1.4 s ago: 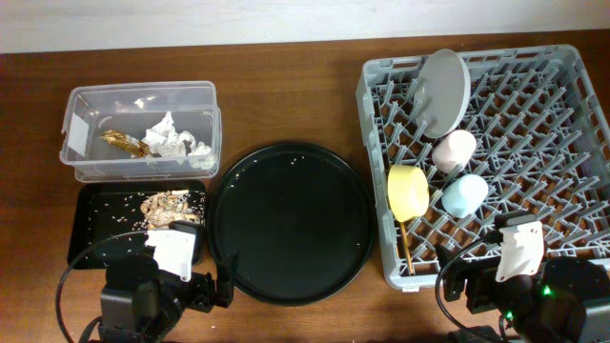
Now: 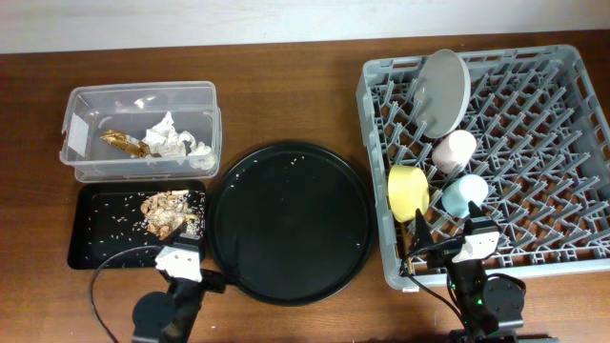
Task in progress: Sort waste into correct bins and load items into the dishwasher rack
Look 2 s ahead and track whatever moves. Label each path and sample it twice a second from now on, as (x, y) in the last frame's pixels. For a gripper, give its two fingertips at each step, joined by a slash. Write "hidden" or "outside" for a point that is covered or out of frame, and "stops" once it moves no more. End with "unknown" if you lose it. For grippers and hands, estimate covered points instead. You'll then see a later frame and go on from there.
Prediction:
robot's left gripper: (188, 225)/(237, 234) (178, 217)/(229, 222) stops

